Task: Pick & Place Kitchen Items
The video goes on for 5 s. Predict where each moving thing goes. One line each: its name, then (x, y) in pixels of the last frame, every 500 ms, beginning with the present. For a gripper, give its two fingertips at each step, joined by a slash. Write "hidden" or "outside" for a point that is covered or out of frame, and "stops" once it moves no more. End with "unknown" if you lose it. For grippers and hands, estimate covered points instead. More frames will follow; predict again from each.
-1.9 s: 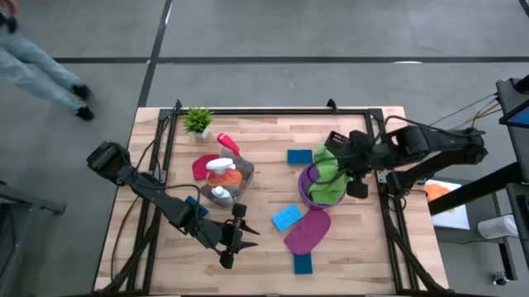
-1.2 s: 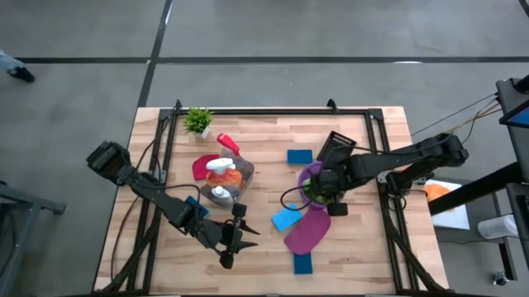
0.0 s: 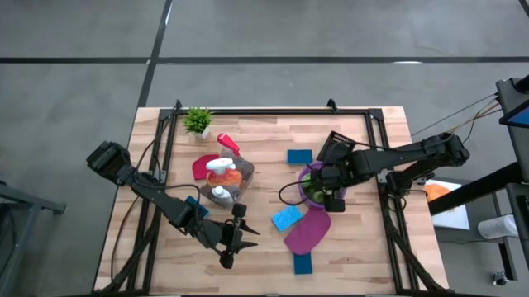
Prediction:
robot's right gripper: (323, 196)/(323, 179) (319, 212)/(317, 194) (315, 248)/(312, 230) (316, 248)/(313, 231) (313, 244)/(312, 232) (309, 234)/(309, 234) (310, 236)/(310, 236) (311, 237)/(312, 231) (312, 234)/(313, 220) (312, 231)/(312, 225) (311, 235)/(311, 234)

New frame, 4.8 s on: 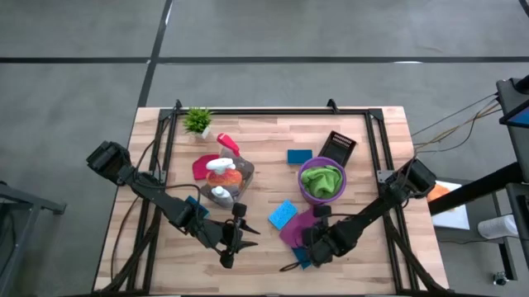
magenta cloth: (302, 227) (297, 239) (292, 252) (303, 219) (314, 186) stops
robot's left gripper: (260, 234)/(257, 244) (260, 234)/(257, 244) (261, 235)/(258, 244) (262, 235)/(260, 245) (262, 235)/(260, 244) (262, 234)/(260, 244) (262, 234)/(259, 244) (262, 234)/(259, 244) (260, 236)/(258, 245) (223, 242)/(222, 251) (207, 228)/(208, 236)
robot's right gripper: (313, 231)/(313, 231) (308, 238)/(308, 238) (304, 242)/(304, 242) (328, 183)/(328, 183) (330, 178)/(330, 178) (327, 179)/(327, 179) (326, 178)/(327, 174) (324, 185)/(331, 166) (303, 228)/(305, 205) (301, 239)/(302, 216) (301, 240)/(302, 217)

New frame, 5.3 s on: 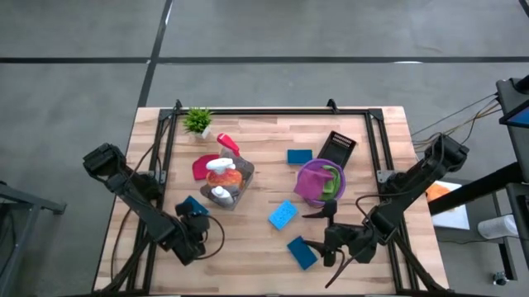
two-tone blue sponge: (193, 210) (197, 204) (197, 204) (197, 204) (207, 224) (218, 238) (217, 236) (216, 236) (216, 236) (226, 235) (242, 235)
robot's left gripper: (202, 223)/(204, 231) (197, 220)/(199, 226) (203, 225)/(204, 228) (196, 210)/(200, 223) (206, 229)/(208, 244) (229, 243)/(227, 255) (209, 229)/(207, 240) (209, 230)/(206, 240) (210, 232)/(208, 237) (219, 239)/(219, 239) (236, 240)/(236, 240)
robot's right gripper: (301, 240)/(302, 217) (301, 240)/(302, 217) (301, 240)/(302, 217) (302, 240)/(302, 217) (302, 241)/(302, 218) (302, 242)/(302, 219) (302, 243)/(302, 220) (302, 243)/(302, 220) (302, 243)/(302, 220) (302, 243)/(302, 220) (290, 253)/(287, 233)

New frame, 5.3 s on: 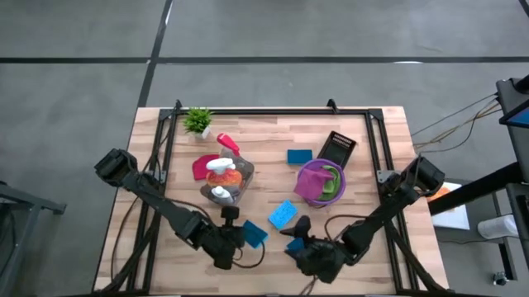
two-tone blue sponge: (252, 234) (257, 233) (263, 231) (264, 240) (267, 249) (283, 243) (305, 202) (325, 156) (338, 137) (344, 139) (341, 141)
robot's left gripper: (243, 237)/(243, 237) (250, 234)/(250, 234) (255, 233)/(255, 233) (256, 240)/(256, 240) (259, 247)/(259, 247) (269, 260)/(269, 260) (272, 255)/(272, 255) stops
robot's right gripper: (284, 250)/(281, 232) (275, 244)/(270, 226) (271, 238)/(268, 228) (271, 241)/(271, 241) (274, 256)/(274, 256) (289, 257)/(289, 257) (314, 205)/(314, 204) (338, 155)/(338, 155) (343, 143)/(343, 143) stops

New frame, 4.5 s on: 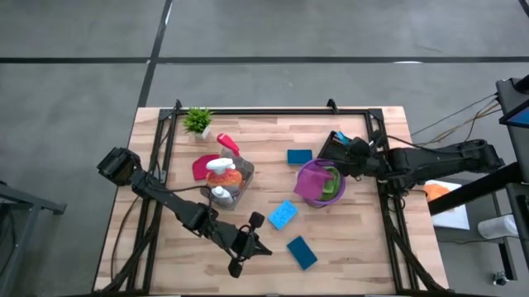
green cloth: (323, 183) (326, 180) (319, 184) (311, 189) stops
magenta cloth: (312, 184) (322, 181) (312, 187) (302, 194) stops
purple bowl: (321, 182) (320, 183) (314, 187) (309, 191) stops
robot's right gripper: (347, 143)/(347, 143) (347, 144)/(347, 144) (341, 143)/(341, 143) (340, 145)/(340, 145) (338, 147)/(345, 141) (338, 144)/(348, 136) (336, 146)/(345, 138) (320, 195)/(322, 186) (322, 264)/(320, 254) (317, 269)/(314, 261) (314, 265)/(311, 257)

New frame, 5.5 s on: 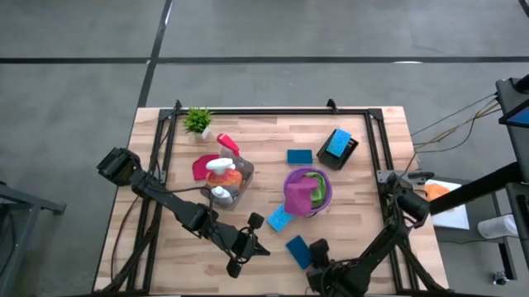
dark blue sponge: (301, 252) (301, 260) (302, 269) (303, 274) (303, 274) (302, 272) (301, 267) stops
robot's right gripper: (310, 259)/(309, 255) (308, 253)/(308, 253) (309, 279)/(309, 279) (312, 270)/(312, 270) (313, 271)/(311, 265) (315, 279)/(308, 268) (310, 270)/(307, 267) (306, 264)/(306, 264) (311, 261)/(311, 261) (312, 268)/(312, 268) (311, 273)/(305, 254)

